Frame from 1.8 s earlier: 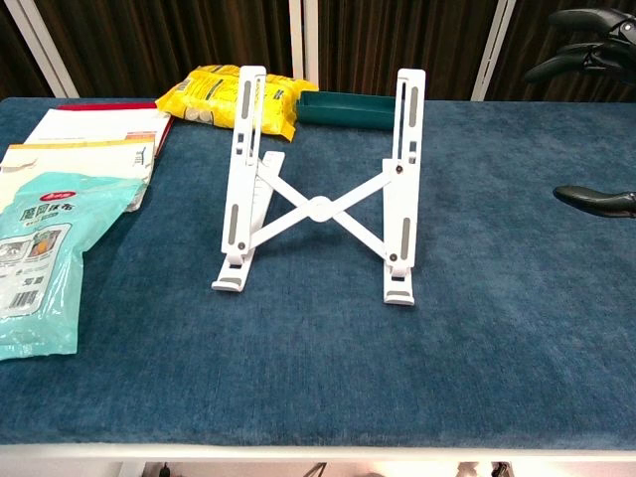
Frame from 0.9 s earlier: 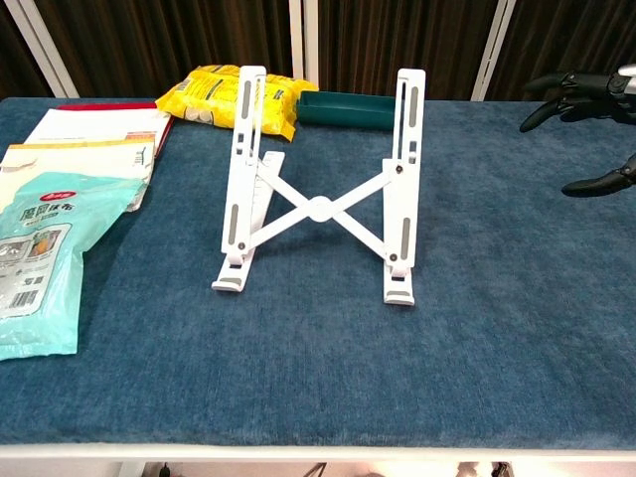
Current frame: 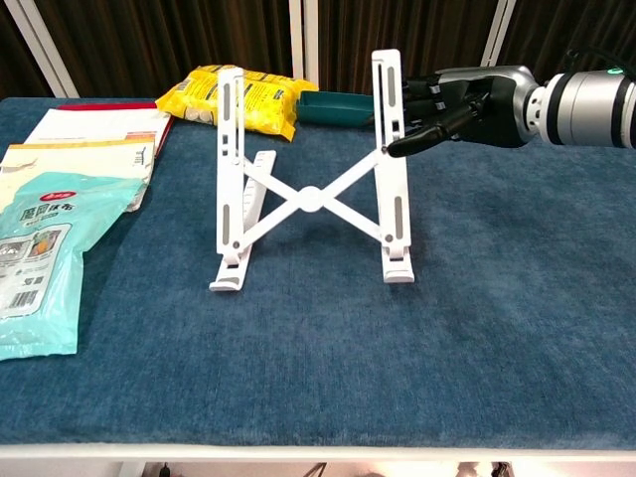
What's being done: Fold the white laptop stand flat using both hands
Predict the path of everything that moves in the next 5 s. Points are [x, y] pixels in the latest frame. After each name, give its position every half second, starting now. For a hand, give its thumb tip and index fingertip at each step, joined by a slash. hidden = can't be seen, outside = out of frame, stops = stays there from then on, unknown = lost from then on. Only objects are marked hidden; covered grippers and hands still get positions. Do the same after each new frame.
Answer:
white laptop stand: [312, 179] [299, 179] [293, 188] [294, 202] [295, 202] [296, 201] [296, 201] [295, 201] [295, 201] [292, 207] [289, 213]
left robot hand: outside outside outside outside outside [112, 154]/[175, 34] [163, 154]/[226, 31] [203, 195]/[262, 84] [198, 239]/[251, 136] [174, 278]/[235, 169] [160, 286]/[229, 167]
right robot hand: [389, 150]/[376, 94] [414, 184]/[352, 101] [427, 232]/[338, 130] [421, 260]/[343, 170] [463, 211]/[385, 130] [540, 163]/[439, 73] [579, 161]/[471, 67] [598, 156]/[490, 62] [607, 138]/[498, 43] [608, 146]/[497, 52] [585, 189]/[483, 92]

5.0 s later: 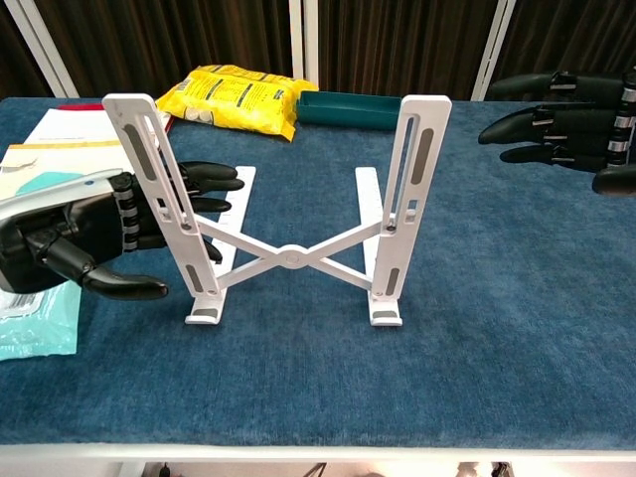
white laptop stand: [289, 213] [289, 213] [291, 203] [298, 227] [302, 241] [302, 241] [304, 241] [315, 242] [318, 236] [319, 240] [320, 244]
left robot hand: [166, 290]/[236, 173] [81, 231]/[137, 89] outside outside [84, 184]/[139, 78] [177, 199]/[235, 110] [214, 208]/[266, 121] [231, 210]/[272, 121] [250, 219]/[288, 130] [236, 205]/[269, 107] [148, 153]/[164, 34]
right robot hand: [594, 183]/[490, 88] [451, 276]/[381, 145] [359, 191]/[352, 92] [442, 157]/[416, 48] [480, 176]/[455, 91] [456, 247]/[449, 210] [439, 268]/[432, 236] [419, 271]/[411, 242] [388, 271]/[380, 243] [377, 269]/[342, 221] [384, 277]/[274, 183]

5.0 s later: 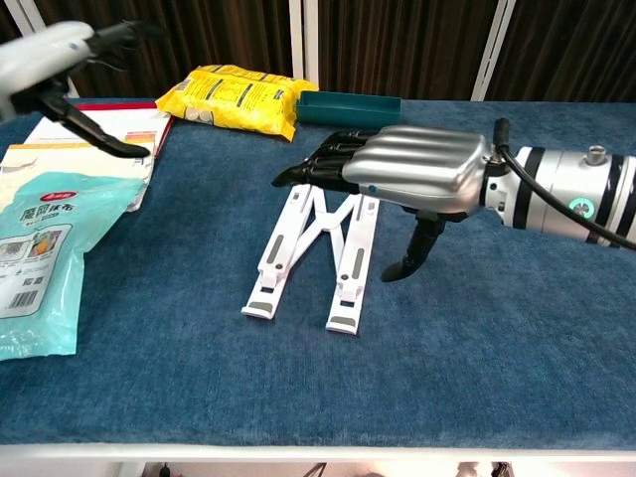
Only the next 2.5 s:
white laptop stand: [320, 244] [320, 244] [319, 243] [323, 233] [332, 241] [334, 246]
right robot hand: [384, 277]/[274, 183] [385, 270]/[273, 214] [375, 269]/[265, 230] [358, 259]/[281, 228] [393, 249]/[301, 187] outside

